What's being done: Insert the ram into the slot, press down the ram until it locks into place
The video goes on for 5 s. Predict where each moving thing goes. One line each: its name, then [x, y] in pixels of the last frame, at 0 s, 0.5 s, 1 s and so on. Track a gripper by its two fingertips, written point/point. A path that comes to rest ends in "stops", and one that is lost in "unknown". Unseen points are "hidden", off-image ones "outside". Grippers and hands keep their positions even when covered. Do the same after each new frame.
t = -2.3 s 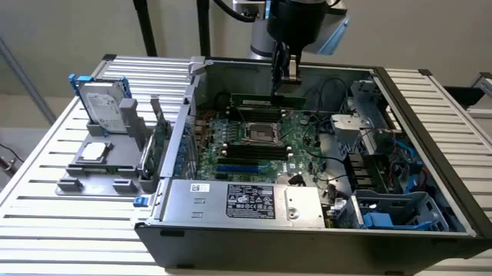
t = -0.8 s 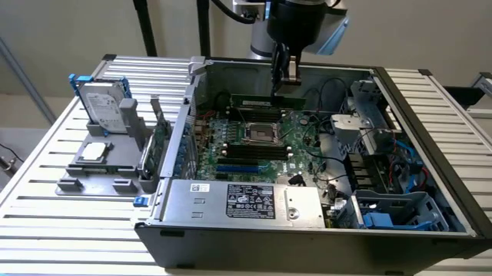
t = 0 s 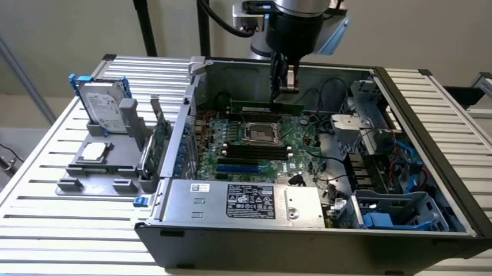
green RAM stick: [266, 108] [265, 112] [265, 115] [264, 119] [263, 122] [263, 125] [262, 129] [261, 132] [261, 136] [260, 139] [259, 142]
gripper: [274, 108]/[274, 109] [273, 112]/[273, 113] [273, 115]/[273, 116] [271, 119]/[272, 120] [270, 122]/[270, 123] [268, 126]/[268, 127] [267, 129]/[268, 130] [267, 133]/[267, 134] [266, 136]/[266, 137] [266, 139]/[266, 140] [265, 142]/[265, 143]

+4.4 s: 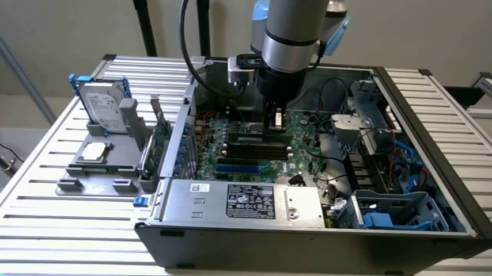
green RAM stick: [260, 139] [259, 142] [259, 145] [258, 147] stops
gripper: [266, 138]/[266, 140] [265, 141]/[265, 143] [264, 148]/[264, 149] stops

